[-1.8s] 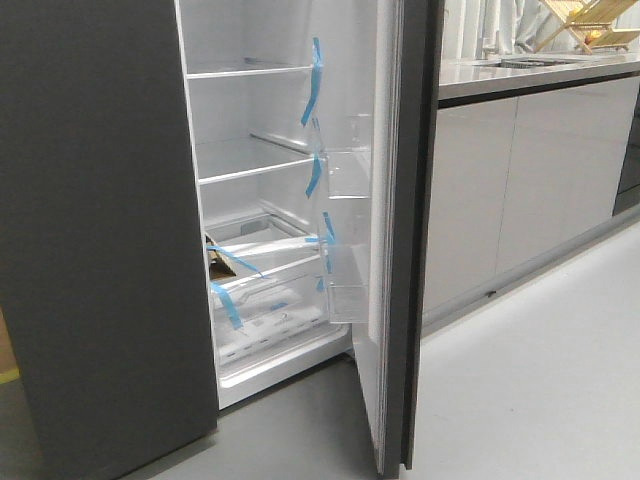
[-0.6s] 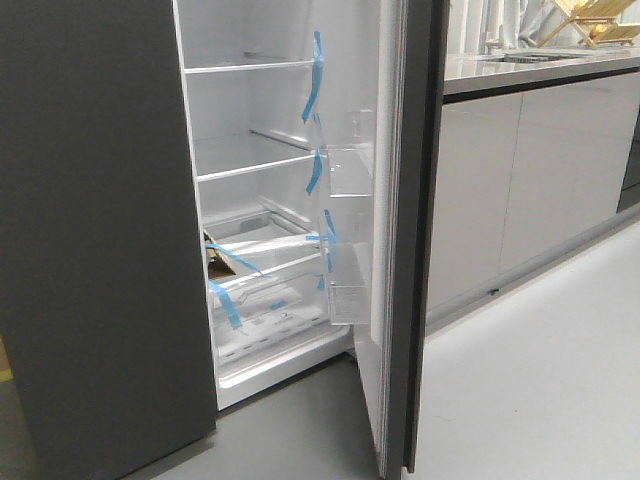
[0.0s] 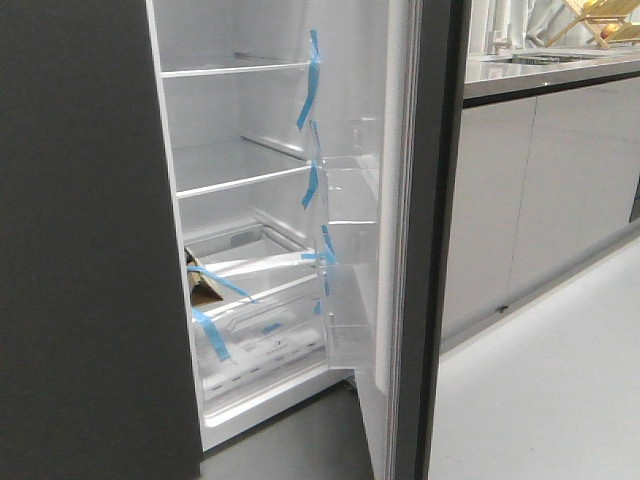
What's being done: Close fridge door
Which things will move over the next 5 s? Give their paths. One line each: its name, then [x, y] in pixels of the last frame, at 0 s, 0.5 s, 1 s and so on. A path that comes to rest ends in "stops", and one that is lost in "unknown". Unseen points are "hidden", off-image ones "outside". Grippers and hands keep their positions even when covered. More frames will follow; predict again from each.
dark gray fridge door: [400, 232] [416, 236] [434, 239] [454, 240] [467, 241] [470, 247] stops

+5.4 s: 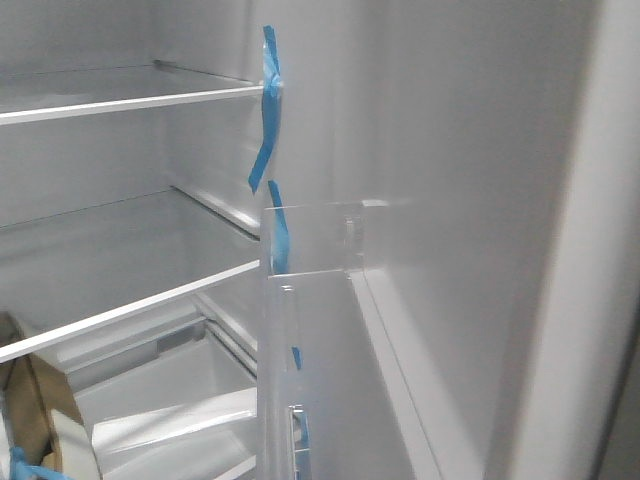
dark gray fridge door: [470, 250] [470, 250] [470, 250] [450, 247] [402, 241] [220, 236] [208, 238] stops

